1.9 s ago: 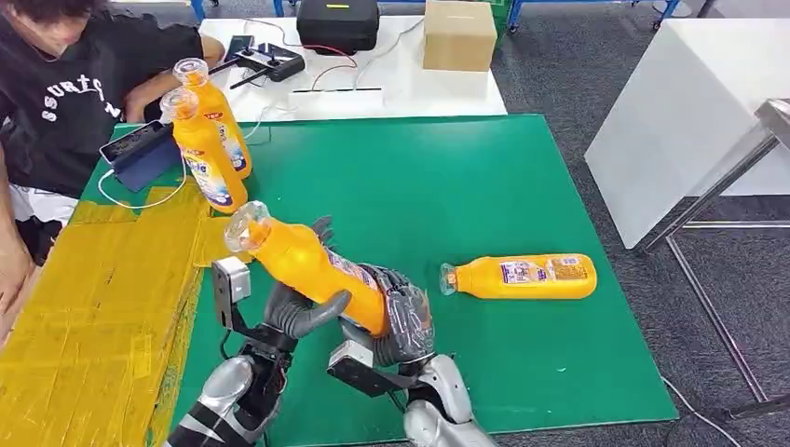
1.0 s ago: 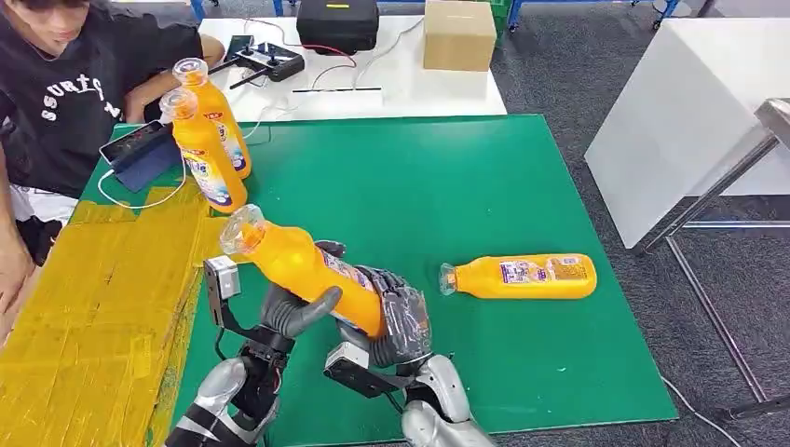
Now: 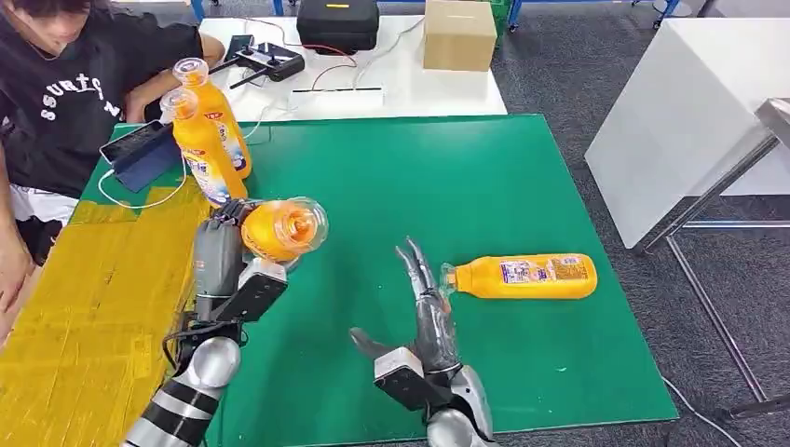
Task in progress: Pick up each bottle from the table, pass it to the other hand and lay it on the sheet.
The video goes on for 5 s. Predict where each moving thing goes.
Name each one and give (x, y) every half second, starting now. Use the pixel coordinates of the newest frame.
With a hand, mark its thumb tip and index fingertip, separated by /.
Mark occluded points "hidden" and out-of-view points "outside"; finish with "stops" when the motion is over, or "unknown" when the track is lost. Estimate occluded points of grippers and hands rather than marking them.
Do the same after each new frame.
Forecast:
orange detergent bottle: (265, 232) (196, 222) (169, 243) (154, 267) (174, 264) (177, 263) stops
left robot hand: (291, 262)/(258, 201) (212, 251)/(217, 196) (195, 263)/(200, 222) (180, 278)/(176, 240) (193, 279)/(193, 226) (210, 272)/(181, 213) (226, 265)/(169, 200) (247, 277)/(188, 203) (269, 302)/(229, 215) (291, 327)/(269, 227) (291, 325)/(270, 226)
right robot hand: (353, 332)/(409, 238) (400, 307)/(468, 212) (413, 306)/(488, 212) (416, 305)/(488, 212) (416, 304)/(491, 212) (446, 319)/(497, 233) (477, 334)/(504, 255) (503, 332)/(518, 257) (525, 321)/(539, 248) (548, 309)/(559, 238) (533, 311)/(541, 246)
human hand: (36, 270)/(10, 312) (36, 270)/(10, 312) (36, 270)/(10, 312) (40, 273)/(12, 312) (41, 270)/(12, 310) (40, 269)/(12, 309) (39, 268)/(11, 308) (38, 268)/(11, 307) (38, 268)/(11, 307) (38, 268)/(11, 307) (42, 256)/(28, 274)

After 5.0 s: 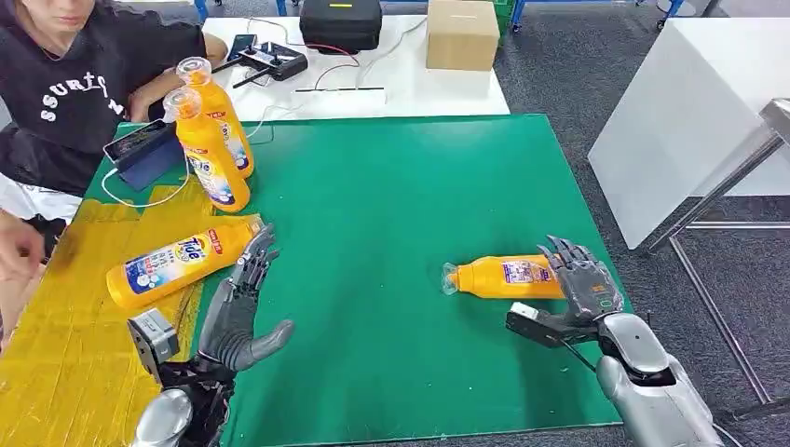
orange detergent bottle: (180, 261) (169, 264) (27, 222) (96, 185) (152, 156) stops
orange detergent bottle: (523, 277) (523, 277) (522, 274) (505, 271) (470, 251) (452, 212) (411, 210) (376, 232) (340, 254) (305, 277) (299, 275)
left robot hand: (291, 325)/(270, 226) (291, 320)/(273, 222) (294, 315)/(275, 221) (299, 318)/(283, 225) (314, 327)/(306, 233) (342, 331)/(341, 235) (355, 326)/(357, 232) (346, 316)/(348, 235) (337, 305)/(339, 239) (328, 295)/(331, 242) (324, 290)/(319, 253)
right robot hand: (533, 311)/(541, 246) (537, 305)/(548, 246) (530, 301)/(536, 248) (517, 299)/(522, 250) (492, 284)/(496, 236) (456, 249)/(480, 199) (413, 256)/(438, 200) (381, 279)/(402, 222) (348, 302)/(365, 244) (315, 325)/(328, 265) (310, 324)/(321, 265)
human hand: (42, 256)/(28, 274) (149, 273)/(138, 288) (67, 221)/(49, 253) (128, 205)/(119, 227) (165, 200)/(167, 212) (40, 269)/(17, 305) stops

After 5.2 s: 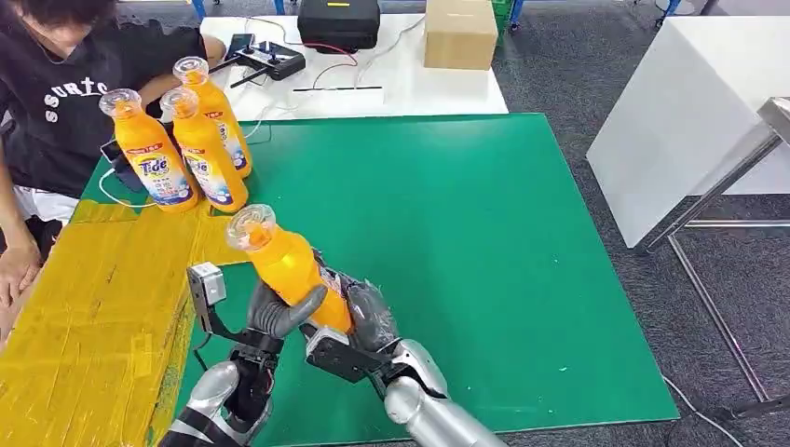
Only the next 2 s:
orange detergent bottle: (298, 274) (257, 233) (210, 235) (167, 262) (162, 267)
left robot hand: (323, 289)/(317, 253) (288, 264)/(246, 199) (236, 261)/(239, 207) (193, 275)/(191, 237) (189, 275)/(184, 227)
right robot hand: (309, 324)/(320, 264) (343, 315)/(381, 227) (462, 279)/(460, 191) (544, 279)/(530, 179) (562, 261)/(548, 189)

